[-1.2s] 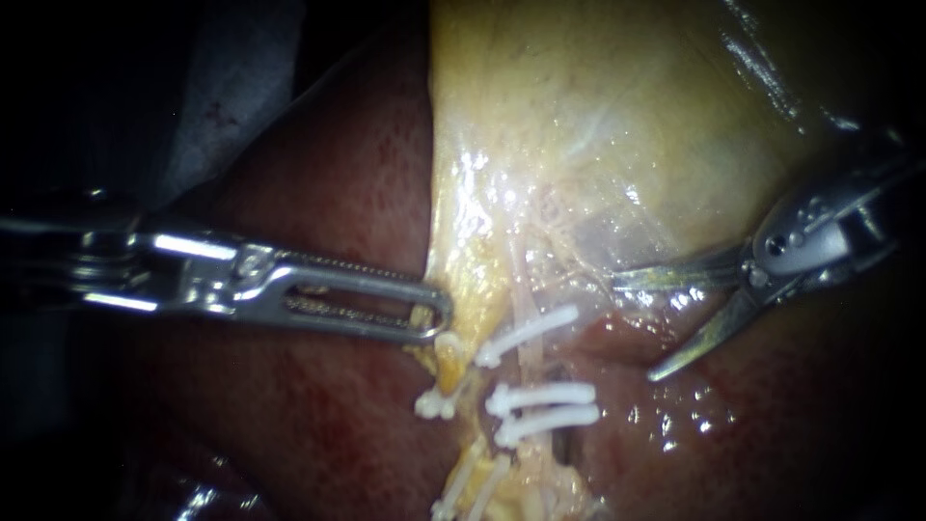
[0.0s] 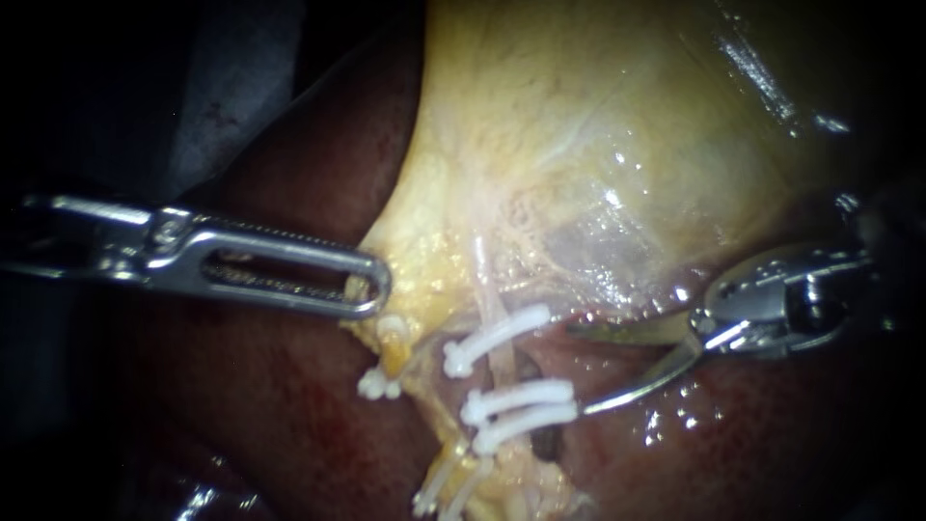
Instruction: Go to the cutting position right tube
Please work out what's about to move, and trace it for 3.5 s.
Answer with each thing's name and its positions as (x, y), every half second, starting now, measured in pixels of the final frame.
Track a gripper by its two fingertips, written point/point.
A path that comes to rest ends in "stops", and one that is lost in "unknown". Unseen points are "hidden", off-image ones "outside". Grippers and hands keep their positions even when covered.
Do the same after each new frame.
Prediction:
right gripper (curved scissors): (580, 412)/(558, 331) (550, 411)/(533, 336) (517, 414)/(505, 344) (475, 417)/(472, 352) (456, 405)/(469, 360) (456, 404)/(468, 369) (457, 400)/(466, 376) (459, 395)/(464, 381)

